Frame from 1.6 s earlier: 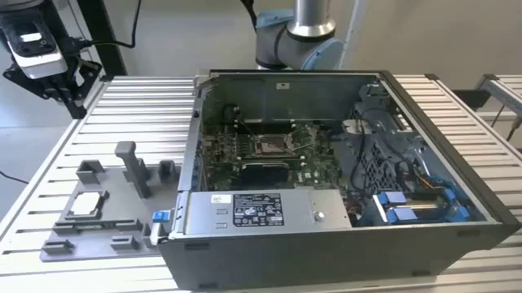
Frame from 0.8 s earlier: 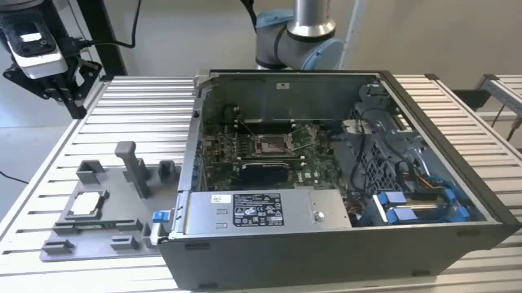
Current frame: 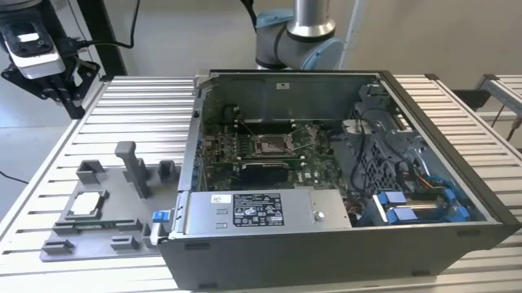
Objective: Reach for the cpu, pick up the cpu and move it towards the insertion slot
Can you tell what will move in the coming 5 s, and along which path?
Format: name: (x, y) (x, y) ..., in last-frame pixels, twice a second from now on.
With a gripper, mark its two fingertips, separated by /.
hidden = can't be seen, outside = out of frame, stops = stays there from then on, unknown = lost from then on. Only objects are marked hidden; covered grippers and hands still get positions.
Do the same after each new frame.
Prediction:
gripper: (77, 112)/(77, 112) (69, 113)/(69, 113) (62, 117)/(62, 117) (57, 122)/(57, 122) (55, 126)/(55, 126) (52, 126)/(52, 126) (52, 126)/(52, 126) (78, 120)/(18, 120) stops

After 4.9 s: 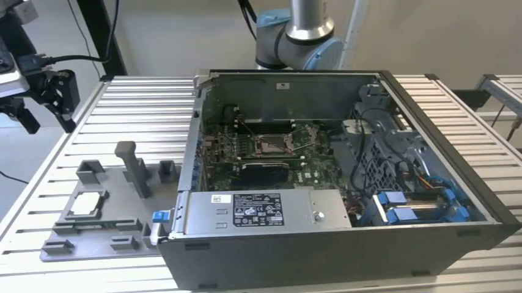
gripper: (78, 121)/(18, 121) (78, 121)/(19, 121) (79, 123)/(19, 123) (79, 124)/(21, 124) (80, 126)/(22, 126) (81, 127)/(23, 127) (81, 128)/(24, 129) (82, 130)/(25, 130) (83, 131)/(26, 132) (84, 133)/(27, 133) (85, 135)/(28, 135)

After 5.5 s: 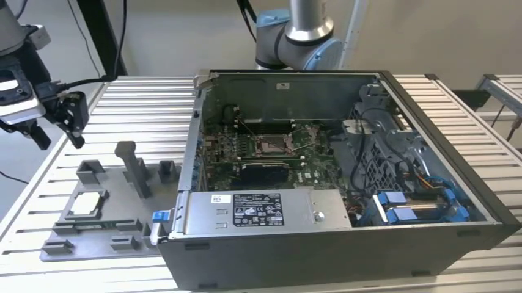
gripper: (86, 137)/(30, 137) (87, 139)/(31, 139) (88, 141)/(33, 141) (89, 142)/(35, 143) (91, 143)/(37, 144) (92, 145)/(39, 145) (94, 146)/(41, 146) stops

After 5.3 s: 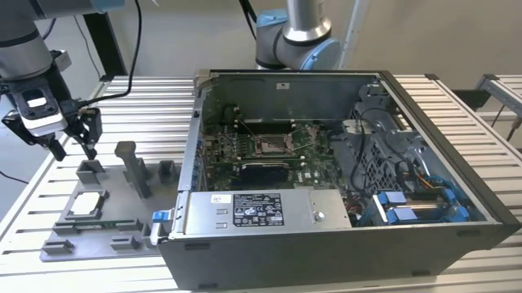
gripper: (96, 148)/(45, 149) (97, 148)/(47, 149) (98, 150)/(48, 151) (99, 153)/(50, 154) (100, 155)/(50, 156) (98, 163)/(47, 164) (97, 169)/(46, 170) (97, 175)/(46, 176) (97, 180)/(48, 180) (98, 185)/(49, 185) (99, 190)/(50, 190)

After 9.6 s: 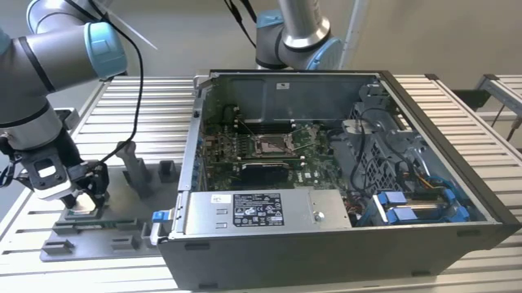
silver square CPU: (86, 203) (86, 203) (85, 203) (85, 203) (84, 202) (82, 200) (79, 196) (76, 193) (73, 189) (72, 186) (70, 183)
gripper: (103, 196)/(56, 197) (103, 196)/(56, 197) (82, 200)/(82, 200) (82, 200)/(82, 200) (82, 200)/(82, 200) (81, 199)/(81, 199) (79, 195)/(79, 195) (76, 191)/(76, 191) (74, 188)/(74, 188) (72, 185)/(72, 185) (70, 183)/(70, 183)

